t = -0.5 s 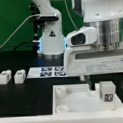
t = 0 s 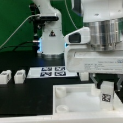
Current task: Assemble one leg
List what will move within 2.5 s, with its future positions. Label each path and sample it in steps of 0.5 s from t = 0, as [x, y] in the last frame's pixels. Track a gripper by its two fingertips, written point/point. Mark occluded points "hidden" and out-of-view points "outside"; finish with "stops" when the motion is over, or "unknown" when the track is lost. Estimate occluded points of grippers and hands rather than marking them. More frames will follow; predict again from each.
gripper: [102, 89]/[115, 89] [104, 87]/[112, 91] [109, 87]/[109, 92] [108, 85]/[108, 94] [112, 79]/[113, 90] [115, 75]/[117, 85]

